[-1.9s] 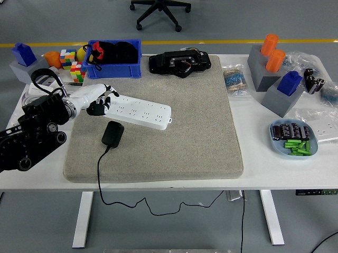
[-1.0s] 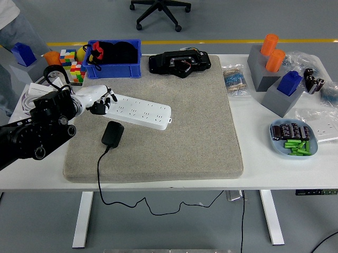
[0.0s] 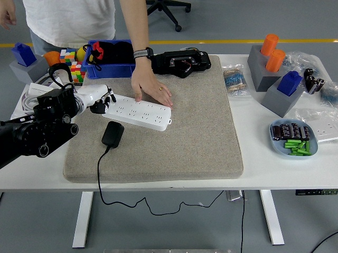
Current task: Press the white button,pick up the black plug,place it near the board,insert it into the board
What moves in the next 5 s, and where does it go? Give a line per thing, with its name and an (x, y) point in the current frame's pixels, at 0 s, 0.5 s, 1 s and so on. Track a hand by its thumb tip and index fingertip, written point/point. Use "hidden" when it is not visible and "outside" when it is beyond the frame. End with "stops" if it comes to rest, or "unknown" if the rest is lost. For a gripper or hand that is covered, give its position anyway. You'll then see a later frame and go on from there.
black plug: (113, 134) (113, 134) (113, 134) (113, 134) (113, 134) (113, 134) (113, 136) (113, 134) (111, 120) (110, 113) (112, 110)
black and white robot hand: (108, 98)/(115, 102) (105, 99)/(112, 103) (108, 96)/(115, 99) (111, 99)/(118, 96) (119, 133)/(116, 105) (127, 139)/(115, 111) (123, 142)/(116, 119) (121, 140)/(117, 121) (121, 125)/(115, 108) (120, 116)/(112, 101) (122, 113)/(114, 98)
human hand on the left: (14, 24)/(7, 29) (15, 27)/(9, 33) (20, 29)/(13, 35) (21, 36)/(15, 42) (73, 31)/(69, 36) (83, 33)/(81, 37) (84, 36)/(82, 40) (84, 38)/(83, 41) stops
human hand on the right: (138, 101)/(170, 106) (137, 101)/(171, 108) (138, 100)/(171, 108) (124, 94)/(170, 106) (134, 99)/(173, 109) stops

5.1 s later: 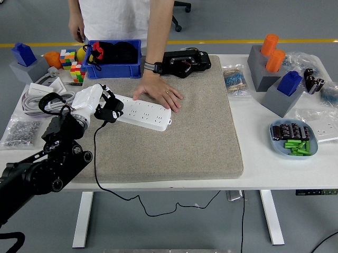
black plug: (112, 110) (115, 110) (115, 109) (113, 110) (115, 111) (119, 111) (119, 110) (118, 110) (116, 114) stops
black and white robot hand: (123, 113)/(115, 98) (125, 113)/(117, 98) (125, 113)/(118, 98) (123, 114)/(116, 99) (125, 115)/(118, 99) (129, 115)/(123, 95) (129, 116)/(121, 87) (128, 117)/(121, 96) (128, 117)/(120, 101) stops
human hand on the left: (84, 38)/(82, 43) (84, 39)/(82, 43) (84, 40)/(83, 43) (84, 40)/(82, 44) (84, 41)/(83, 44) (83, 40)/(82, 43) (86, 21)/(82, 25) (95, 80)/(79, 89) (97, 92)/(78, 103) stops
human hand on the right: (135, 99)/(168, 108) (135, 99)/(168, 108) (134, 99)/(168, 108) (134, 99)/(168, 108) (136, 100)/(170, 109) (138, 101)/(175, 113) (147, 105)/(176, 118) stops

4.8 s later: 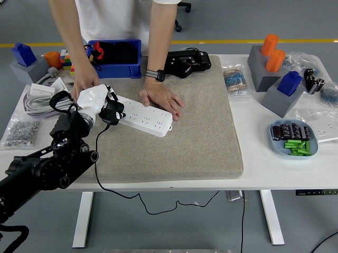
black plug: (114, 112) (118, 112) (122, 112) (122, 113) (120, 113) (114, 112) (113, 114) (112, 115) stops
black and white robot hand: (125, 115)/(117, 100) (129, 115)/(122, 98) (134, 114)/(125, 93) (140, 110)/(122, 80) (132, 116)/(120, 92) (125, 116)/(118, 100) (123, 118)/(118, 102) (123, 119)/(117, 103) (132, 118)/(120, 90) (138, 115)/(123, 80) (134, 112)/(120, 78)
human hand on the left: (98, 90)/(79, 102) (98, 89)/(81, 101) (98, 88)/(84, 101) (99, 86)/(84, 101) (100, 87)/(83, 101) (101, 87)/(82, 100) (102, 88)/(83, 99) (104, 89)/(84, 99) (103, 86)/(85, 100) stops
human hand on the right: (146, 105)/(176, 119) (145, 107)/(171, 118) (145, 109)/(167, 118) (145, 109)/(167, 118) (145, 109)/(167, 118) (145, 109)/(167, 118) (145, 109)/(167, 118) stops

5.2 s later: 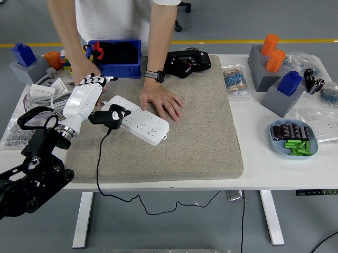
black and white robot hand: (130, 112)/(117, 79) (120, 128)/(111, 106) (117, 130)/(110, 108) (119, 129)/(110, 109) (121, 131)/(110, 110) (121, 130)/(113, 110) (124, 127)/(115, 108) (126, 123)/(122, 104) (125, 125)/(121, 105) (129, 120)/(126, 100) (132, 121)/(129, 101)

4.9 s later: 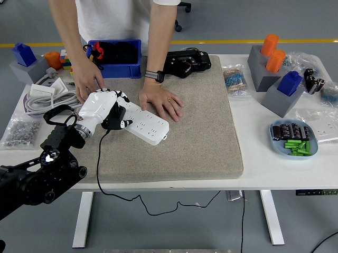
black and white robot hand: (132, 122)/(129, 102) (134, 118)/(131, 98) (136, 119)/(133, 99) (140, 115)/(137, 95) (129, 118)/(126, 97) (119, 127)/(116, 104) (120, 130)/(112, 103) (124, 129)/(114, 102) (126, 126)/(116, 100) (127, 127)/(117, 100) (125, 127)/(112, 101)

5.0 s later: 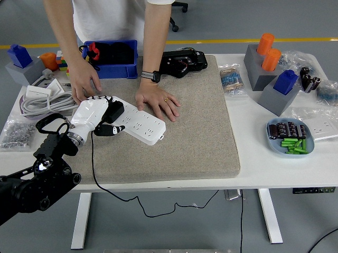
black and white robot hand: (125, 127)/(112, 101) (120, 98)/(111, 72) (83, 66)/(67, 40) (45, 51)/(21, 25) (38, 53)/(14, 29) (35, 55)/(12, 33) (33, 58)/(11, 37) (33, 59)/(12, 38) (37, 59)/(17, 39) stops
human hand on the left: (100, 90)/(83, 101) (83, 68)/(71, 73) outside outside outside outside outside outside outside outside outside
human hand on the right: (140, 110)/(161, 119) (146, 115)/(175, 130) (156, 99)/(171, 109) outside outside outside outside outside outside outside outside

